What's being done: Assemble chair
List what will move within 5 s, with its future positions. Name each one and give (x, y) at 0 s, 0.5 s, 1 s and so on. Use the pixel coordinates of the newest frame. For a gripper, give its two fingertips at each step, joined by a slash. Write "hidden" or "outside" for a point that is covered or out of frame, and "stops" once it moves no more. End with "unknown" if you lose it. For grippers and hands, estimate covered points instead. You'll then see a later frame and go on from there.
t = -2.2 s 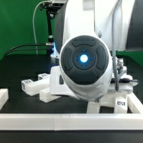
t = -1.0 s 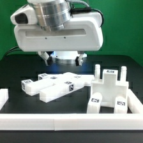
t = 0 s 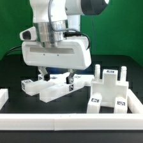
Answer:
white chair back: (57, 85) (57, 86) (58, 86) (59, 86) (56, 87) (51, 90) (51, 90) (49, 90) stops
white cube nut: (43, 78) (43, 78) (43, 78) (43, 78) (42, 79) (40, 79) (39, 80) (37, 80) stops
gripper: (48, 81)/(67, 83) (50, 84)/(67, 88) (49, 86)/(66, 90) (54, 88)/(65, 91) (55, 89)/(64, 91) (55, 93)/(64, 93) (55, 94)/(64, 94) (50, 93)/(65, 94) (43, 87)/(65, 88) (36, 84)/(57, 88) (47, 87)/(68, 90)

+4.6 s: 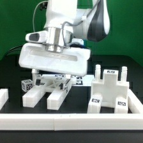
white chair back: (49, 90) (49, 90) (49, 90) (49, 90) (49, 89) (50, 79) (46, 65) (41, 59) (37, 59) (38, 62) (41, 61)
white cube nut: (37, 80) (37, 80) (37, 80) (37, 80) (25, 81) (20, 82) stops
gripper: (38, 85)/(59, 89) (50, 87)/(71, 90) (52, 90)/(73, 93) (50, 93)/(71, 96) (56, 94)/(65, 95) (58, 85)/(67, 86) (52, 73)/(61, 73) (50, 68)/(60, 68) (46, 69)/(56, 70) (49, 71)/(59, 70) (47, 71)/(58, 71)

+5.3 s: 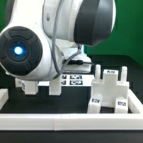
white chair back: (43, 59) (49, 61) (49, 63) (50, 64) (46, 63) stops
gripper: (50, 67)/(60, 68) (57, 68)/(67, 67) (58, 70)/(67, 69) (58, 73)/(67, 73) (52, 73)/(72, 73) (46, 76)/(69, 75) (42, 75)/(67, 74) (41, 74)/(66, 73) (36, 73)/(60, 71) (15, 74)/(31, 72) (11, 71)/(22, 71)

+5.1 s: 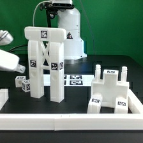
white chair back: (46, 63) (46, 63) (46, 63) (46, 63) (46, 63) (46, 63) (46, 63) (45, 62) (45, 55) (49, 48) (49, 49)
gripper: (9, 70)/(20, 72) (15, 70)/(25, 75) (21, 71)/(29, 79) (24, 75)/(26, 84) (33, 74)/(36, 84) (36, 75)/(40, 85) (37, 77)/(39, 83) (36, 76)/(39, 81) (33, 76)/(37, 79) (35, 69)/(45, 70) (36, 69)/(49, 69)

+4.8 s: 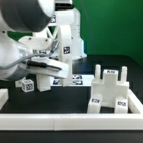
white chair back: (53, 49) (44, 48) (34, 58) (30, 52) (22, 63) (29, 72) (37, 82) (49, 87) (48, 87) stops
gripper: (37, 70)/(49, 72) (30, 71)/(44, 70) (20, 79)/(34, 76) (14, 72)/(29, 68) (2, 67)/(19, 65) (5, 70)/(22, 69) (18, 76)/(35, 78) (35, 81)/(50, 86) (35, 81)/(50, 86) stops

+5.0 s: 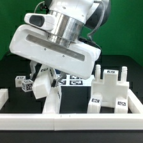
white chair back: (48, 87) (38, 83) (41, 87) (37, 89) (32, 88) (35, 89) (35, 89) (29, 88) (20, 87) (17, 89) (22, 89)
gripper: (36, 80)/(51, 86) (22, 73)/(37, 79) (27, 79)/(42, 85) (18, 71)/(30, 81) (22, 75)/(35, 85) (23, 75)/(35, 86) (23, 75)/(35, 86) (22, 74)/(33, 85) (6, 73)/(18, 83) (9, 74)/(20, 86) (23, 74)/(29, 89)

